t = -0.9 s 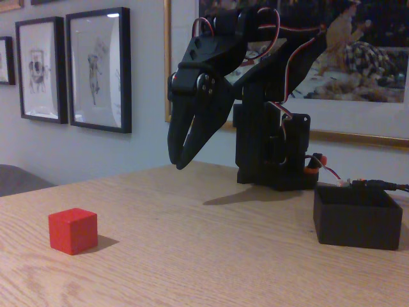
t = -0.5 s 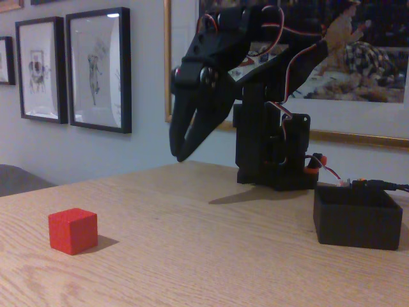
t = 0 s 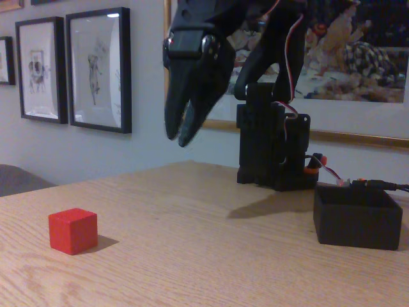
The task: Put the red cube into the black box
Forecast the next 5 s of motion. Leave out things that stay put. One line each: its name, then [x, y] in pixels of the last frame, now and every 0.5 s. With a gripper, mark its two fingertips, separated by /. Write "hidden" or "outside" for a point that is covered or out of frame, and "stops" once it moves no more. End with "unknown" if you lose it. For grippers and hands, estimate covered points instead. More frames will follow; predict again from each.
red cube: [73, 231] [73, 231] [73, 231] [73, 231] [73, 231] [73, 231] [75, 230] [89, 215] [125, 150] [268, 105] [339, 147]
black robot gripper: [171, 139]/[182, 146] [140, 162]/[160, 166] [122, 204]/[145, 200] [99, 228]/[131, 218] [72, 230]/[113, 219] [62, 239]/[104, 225] [57, 237]/[96, 223] [74, 227]/[104, 211] [113, 157]/[138, 146] [268, 111]/[269, 102] [343, 159]/[334, 147]

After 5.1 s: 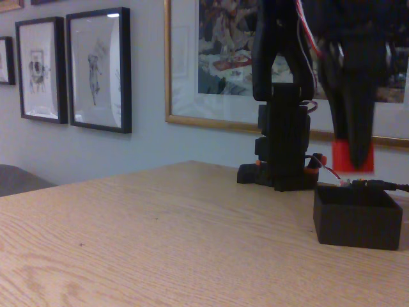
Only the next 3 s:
red cube: [353, 155] [360, 185] [361, 219] stops
black robot gripper: [359, 168]/[347, 155] [366, 197]/[352, 182] [363, 184]/[346, 175] [200, 141]/[217, 148] [189, 148]/[203, 156] [179, 156]/[190, 163] [173, 161]/[182, 168]

